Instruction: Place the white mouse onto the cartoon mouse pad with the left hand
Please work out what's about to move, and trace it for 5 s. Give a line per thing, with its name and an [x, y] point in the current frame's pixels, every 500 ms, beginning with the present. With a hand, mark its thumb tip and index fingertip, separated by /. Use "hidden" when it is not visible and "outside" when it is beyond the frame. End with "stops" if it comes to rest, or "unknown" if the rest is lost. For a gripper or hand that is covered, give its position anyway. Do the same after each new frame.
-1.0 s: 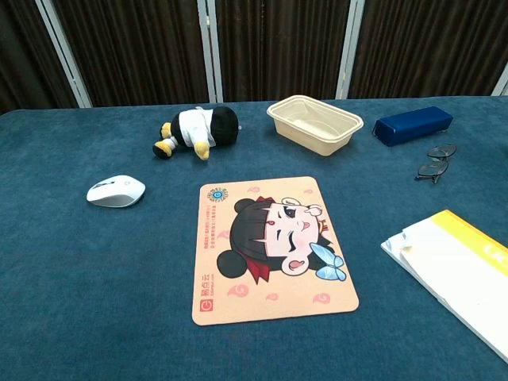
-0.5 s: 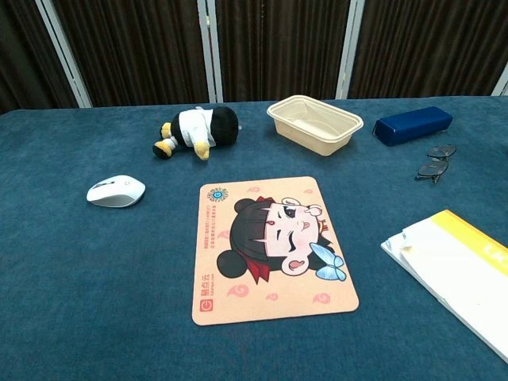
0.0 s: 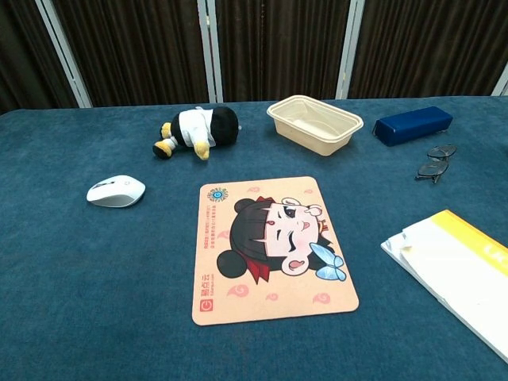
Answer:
white computer mouse: [116, 191] [116, 191] [116, 191] [116, 191] [116, 191] [116, 191] [116, 192] [128, 181] [180, 156] [227, 181] [256, 214]
left robot hand: outside outside [4, 167]/[52, 113] [65, 182]/[97, 146] [86, 196]/[115, 164] [97, 202]/[122, 171] [104, 203]/[128, 177] [115, 193]/[140, 167] [161, 167]/[195, 144] [206, 186]/[249, 176] [233, 211]/[278, 210]

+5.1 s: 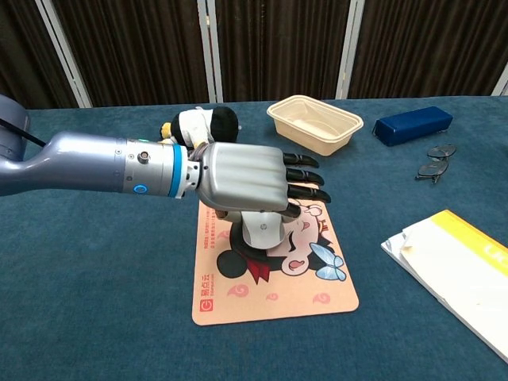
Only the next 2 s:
left robot hand: [239, 217]/[284, 219] [242, 228]/[287, 229] [239, 190]/[326, 179] [171, 133]/[248, 84] [0, 83]/[15, 21]

